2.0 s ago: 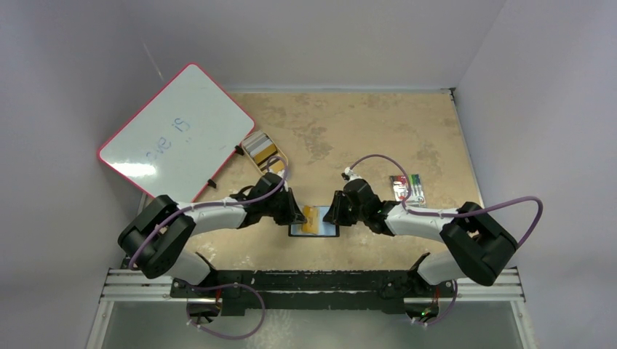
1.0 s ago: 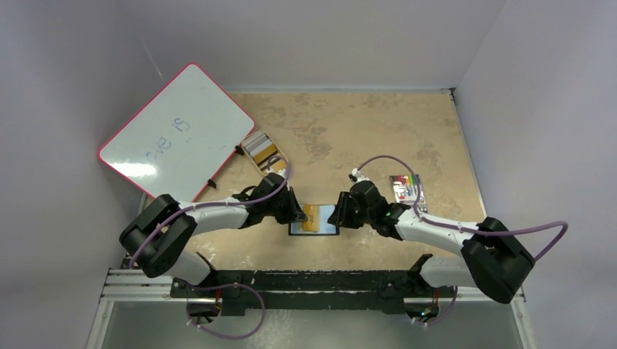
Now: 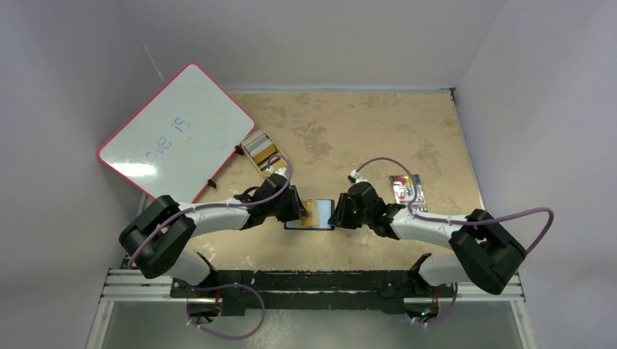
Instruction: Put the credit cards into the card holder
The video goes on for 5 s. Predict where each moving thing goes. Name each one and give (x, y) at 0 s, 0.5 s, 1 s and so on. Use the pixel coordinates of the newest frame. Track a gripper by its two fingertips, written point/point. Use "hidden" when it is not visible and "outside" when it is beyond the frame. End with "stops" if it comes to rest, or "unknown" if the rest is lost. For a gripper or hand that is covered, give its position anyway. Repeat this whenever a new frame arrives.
robot's left gripper: (303, 215)/(308, 214) (301, 210)/(308, 209) (300, 209)/(309, 207) (304, 207)/(313, 205) (314, 206)/(321, 204) (305, 209)/(314, 206) (310, 209)/(319, 206) (312, 209)/(321, 206) (281, 167)/(293, 166) (252, 152)/(266, 157) (252, 144)/(267, 152)
robot's right gripper: (329, 221)/(333, 222) (329, 217)/(333, 217) (327, 214)/(331, 215) (326, 213)/(329, 214) (326, 213)/(329, 214) (326, 213)/(329, 214) (325, 213)/(329, 214) (326, 213)/(331, 214) (328, 201)/(337, 202) stops

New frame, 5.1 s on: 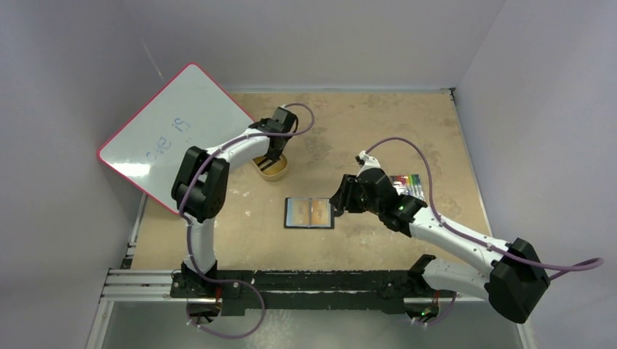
gold credit card with black stripe: hidden hidden hidden hidden hidden hidden (313, 163) (314, 166) (315, 170) (320, 180) (321, 191)
robot's left gripper: (252, 146)/(266, 154) (252, 147)/(264, 154) (253, 144)/(261, 149) (261, 149)/(262, 150) (263, 148)/(264, 148) (294, 162)/(295, 162) (310, 167)/(310, 166) (310, 171)/(310, 170) (309, 175)/(310, 173) (287, 185)/(296, 182) (284, 209)/(291, 207)
robot's right gripper: (331, 200)/(341, 200) (332, 199)/(342, 199) (332, 199)/(342, 199) (331, 199)/(341, 200) (326, 199)/(336, 199) (326, 178)/(333, 179) (325, 163)/(328, 163) (323, 164)/(324, 164) (322, 168)/(322, 168) (329, 174)/(329, 174) (325, 195)/(325, 195)

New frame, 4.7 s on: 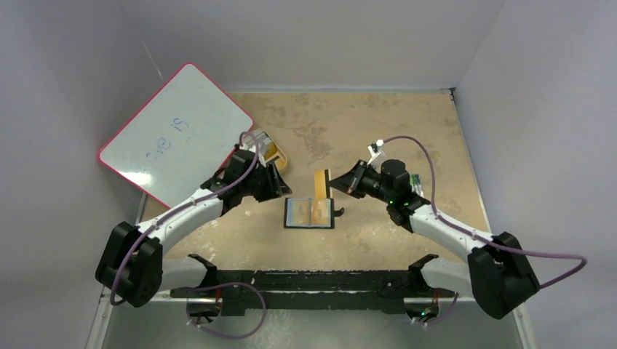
gold credit card with black stripe: (323, 184) (320, 197) (316, 210) (317, 211) (317, 211) (316, 211) (318, 210) (317, 211) stops
robot's left gripper: (282, 194)/(291, 191) (287, 213)/(292, 213) stops
robot's right gripper: (329, 183)/(329, 183) (323, 201)/(323, 201) (322, 206)/(322, 206) stops

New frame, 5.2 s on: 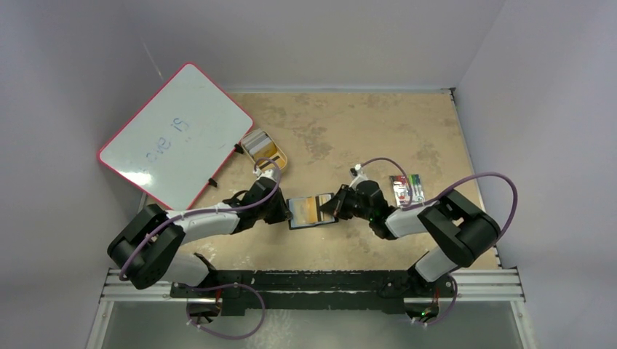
robot's left gripper: (291, 216)/(292, 216) (291, 216)/(292, 215) (290, 217)/(291, 217) (290, 217)/(292, 217) (290, 217)/(292, 216) (294, 206)/(300, 204) (295, 208)/(302, 206) (294, 211)/(303, 208) (298, 210)/(306, 207) (306, 206)/(309, 205) (304, 212)/(308, 211)
robot's right gripper: (319, 208)/(319, 208) (313, 210)/(313, 210) (312, 208)/(318, 208) (308, 212)/(315, 213) (306, 214)/(312, 215) (315, 213)/(318, 213) stops

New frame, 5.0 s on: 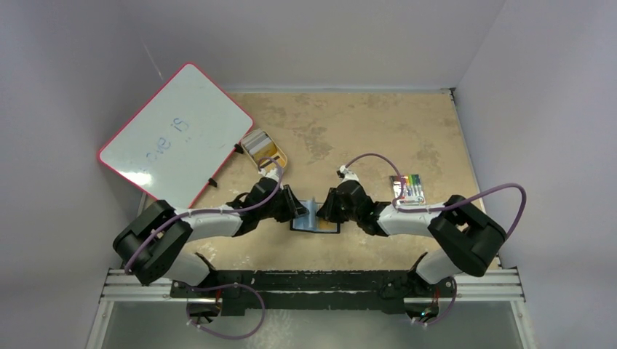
gold credit card with black stripe: (315, 214) (320, 216) (324, 218) stops
robot's left gripper: (304, 212)/(308, 211) (307, 210)/(312, 208) (318, 209)/(323, 209) (328, 206)/(333, 205) (315, 204)/(321, 203) (280, 181)/(292, 180) (263, 146)/(278, 148) (253, 145)/(267, 150) (254, 144)/(266, 151) (254, 145)/(263, 151) (253, 142)/(260, 146)
robot's right gripper: (318, 213)/(320, 214) (320, 214)/(322, 214) (327, 208)/(334, 208) (332, 205)/(340, 205) (329, 205)/(334, 206) (321, 212)/(326, 212) (325, 212)/(333, 212) (327, 198)/(336, 198) (330, 197)/(340, 197) stops

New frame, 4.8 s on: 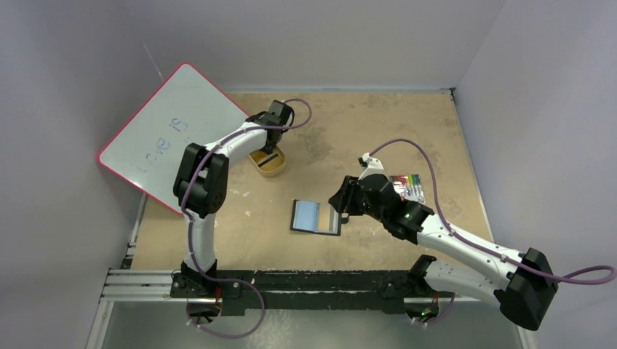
gold credit card: hidden hidden hidden hidden hidden hidden (307, 204) (308, 211) (310, 217) stops
robot's left gripper: (254, 144)/(260, 148) (253, 141)/(259, 145) (257, 143)/(259, 144) (265, 147)/(266, 148) (277, 152)/(278, 152) (295, 187)/(296, 187) (301, 204)/(302, 204) (308, 215)/(309, 215) (307, 220)/(309, 219) (304, 221)/(305, 221) (301, 219)/(302, 218)
robot's right gripper: (330, 199)/(341, 200) (330, 200)/(340, 200) (328, 200)/(338, 200) (325, 200)/(335, 200) (323, 204)/(334, 204) (324, 210)/(334, 210) (329, 215)/(336, 215) stops

